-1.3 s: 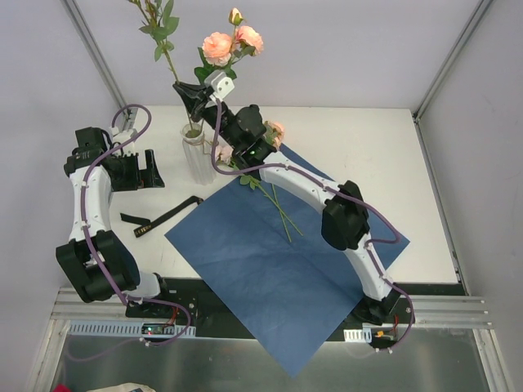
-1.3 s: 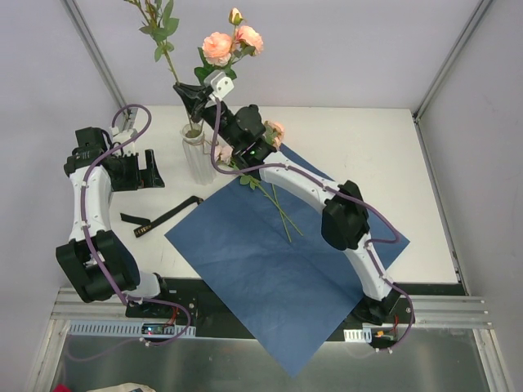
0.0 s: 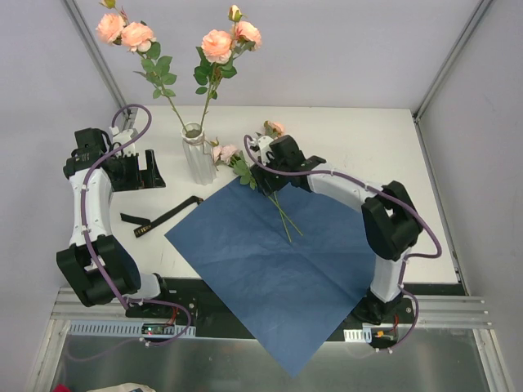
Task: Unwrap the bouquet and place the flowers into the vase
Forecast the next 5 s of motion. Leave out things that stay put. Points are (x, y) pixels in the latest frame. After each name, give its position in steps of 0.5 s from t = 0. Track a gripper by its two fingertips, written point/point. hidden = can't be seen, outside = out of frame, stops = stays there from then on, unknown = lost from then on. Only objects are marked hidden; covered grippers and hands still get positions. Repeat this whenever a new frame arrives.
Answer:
pale pink rose stem: (249, 178) (249, 178) (249, 178) (251, 176) (266, 153) (291, 85) (230, 53) (180, 50) (163, 49) (170, 53) (161, 105)
robot's right gripper: (259, 190)/(272, 179) (251, 189)/(264, 178) (254, 191)/(262, 185) (259, 189)/(260, 189) (271, 168)/(271, 168) (305, 117)/(306, 117) (240, 65)/(240, 64) (179, 84)/(179, 84) (168, 63)/(168, 63) (177, 74)/(178, 74) (182, 126)/(196, 113)

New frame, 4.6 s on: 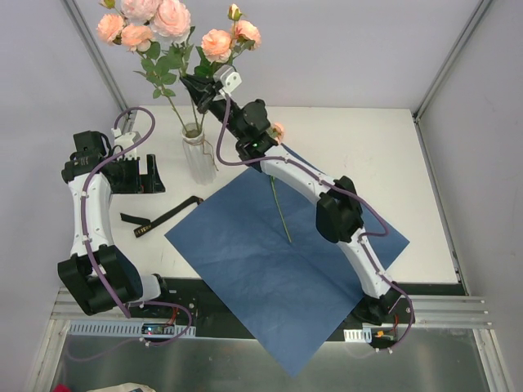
pale pink rose stem: (173, 54) (161, 109) stops
peach rose stem with bud: (274, 167) (274, 167) (274, 167) (274, 167) (272, 168) (276, 170) (261, 125) (238, 65) (207, 47) (195, 50) (201, 77)
robot's left gripper: (137, 189)/(164, 188) (137, 189)/(164, 188) (137, 189)/(164, 188) (141, 191)/(168, 195) (142, 193)/(168, 197) (142, 197)/(169, 202) (140, 195)/(168, 200) (135, 181)/(164, 182) stops
robot's right gripper: (181, 77)/(182, 76) (187, 133)/(204, 117) (244, 129)/(267, 117) (268, 171)/(287, 162) (265, 172)/(277, 167) (272, 169)/(273, 169) (284, 132)/(285, 131) (234, 98)/(235, 97) (180, 64)/(180, 63) (183, 62)/(184, 62) (186, 90)/(192, 86)

